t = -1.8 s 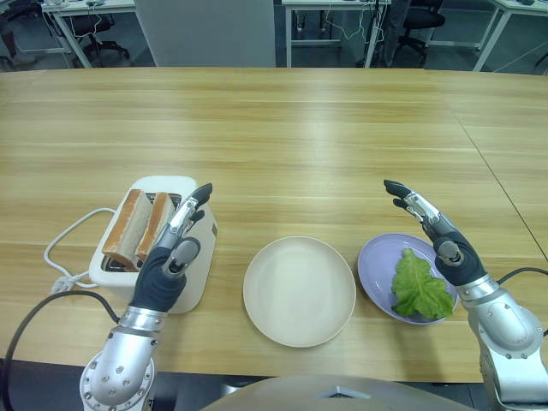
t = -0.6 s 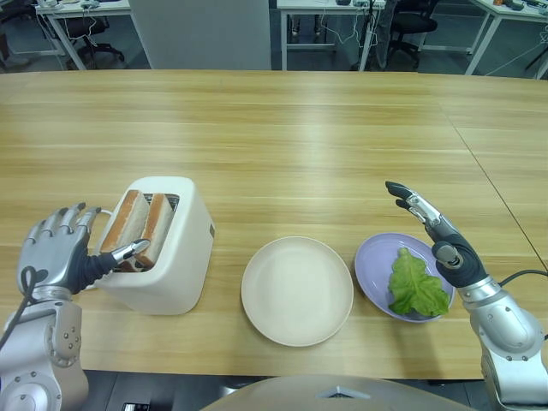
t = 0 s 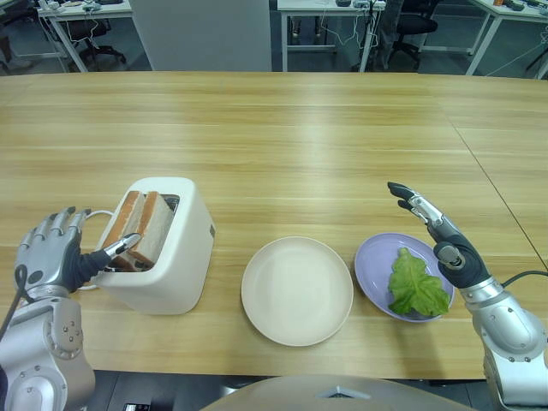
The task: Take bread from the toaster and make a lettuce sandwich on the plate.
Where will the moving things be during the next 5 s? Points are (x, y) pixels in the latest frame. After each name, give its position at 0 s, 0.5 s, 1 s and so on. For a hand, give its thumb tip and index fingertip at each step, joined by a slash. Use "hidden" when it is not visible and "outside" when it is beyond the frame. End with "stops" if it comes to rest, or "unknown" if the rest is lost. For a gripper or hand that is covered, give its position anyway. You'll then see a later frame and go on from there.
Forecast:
white bread slice: (126, 232) (127, 230) (129, 227) (123, 209) (143, 166) (210, 192) (279, 264) (292, 302) (293, 298) stops
green lettuce leaf: (416, 285) (418, 286) (419, 287) (421, 287) (419, 281) (417, 277) (414, 272) (397, 256) (342, 272) (304, 283) (298, 286)
left robot hand: (139, 236)/(89, 211) (136, 232)/(100, 210) (133, 228)/(112, 210) (117, 204)/(102, 187) (129, 160)/(118, 135) (197, 181)/(192, 156) (271, 245)/(270, 227) (278, 274)/(272, 254) (261, 245)/(239, 205) (212, 221)/(168, 166) (177, 233)/(127, 196)
right robot hand: (442, 252)/(388, 184) (434, 254)/(387, 189) (427, 257)/(386, 193) (422, 269)/(404, 213) (429, 282)/(421, 246) (433, 280)/(423, 259) (429, 267)/(419, 252) (412, 248)/(402, 232) (355, 261)/(346, 246) (318, 273)/(308, 258) (303, 282)/(290, 249)

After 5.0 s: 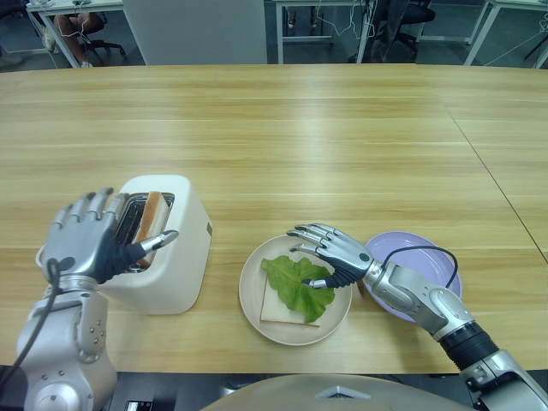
white bread slice: (292, 296) (291, 295) (292, 295) (293, 295) (293, 296) (292, 296) (288, 292) (290, 294) (290, 294) (289, 274) (291, 239)
white bread slice: (152, 230) (152, 228) (207, 227) (261, 238) (303, 281) (298, 281) (294, 277) (297, 279) (298, 279) (298, 260) (300, 226)
green lettuce leaf: (298, 286) (297, 285) (298, 285) (299, 285) (299, 285) (297, 286) (296, 281) (297, 283) (298, 284) (297, 265) (299, 231)
beige plate: (297, 290) (297, 290) (297, 290) (297, 290) (297, 290) (296, 290) (293, 287) (295, 289) (296, 289) (295, 267) (296, 231)
left robot hand: (177, 233)/(127, 196) (158, 233)/(138, 213) (208, 222)/(195, 200) (260, 222)/(254, 200) (307, 260)/(304, 245) (304, 259)/(302, 243) (304, 242)/(302, 210) (268, 250)/(269, 219) (240, 350)/(252, 328) (251, 340)/(262, 321) (259, 285)/(266, 270)
right robot hand: (303, 282)/(290, 249) (312, 301)/(284, 229) (328, 339)/(292, 256) (342, 371)/(297, 282) (342, 373)/(292, 303) (328, 372)/(287, 317) (314, 356)/(284, 302) (326, 323)/(308, 287) (349, 353)/(338, 341) (332, 341)/(322, 330) (322, 287)/(313, 274)

